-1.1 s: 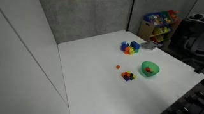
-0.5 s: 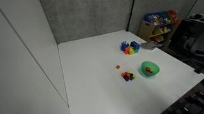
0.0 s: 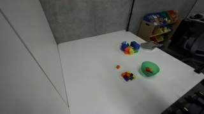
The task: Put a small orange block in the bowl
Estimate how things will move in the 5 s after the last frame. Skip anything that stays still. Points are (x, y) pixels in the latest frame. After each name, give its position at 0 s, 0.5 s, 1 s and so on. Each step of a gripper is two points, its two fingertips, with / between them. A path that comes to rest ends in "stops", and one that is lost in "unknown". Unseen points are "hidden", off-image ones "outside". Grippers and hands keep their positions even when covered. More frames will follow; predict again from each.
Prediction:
gripper: outside (194, 43)/(185, 52) (170, 45)/(161, 52) (152, 48)/(144, 54) (140, 52)/(132, 57) (133, 53)/(125, 56) (132, 52)/(124, 56) (132, 56)/(124, 59) (129, 60)/(122, 63) (126, 63)/(119, 67) (123, 64)/(117, 68)

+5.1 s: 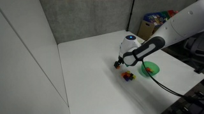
small orange block: (118, 67) (118, 67) (119, 64) (124, 60) (132, 59) (143, 61) (150, 63) (153, 69) (153, 72) stops
gripper: (123, 64)/(116, 68) (120, 65)/(117, 67) (120, 64)/(118, 65) (124, 58)/(122, 59) (133, 58)/(131, 59) (145, 59)/(142, 60) (153, 63)/(150, 64) (156, 64)/(151, 67) (156, 59)/(149, 63) (158, 56)/(150, 60) (168, 51)/(159, 54)

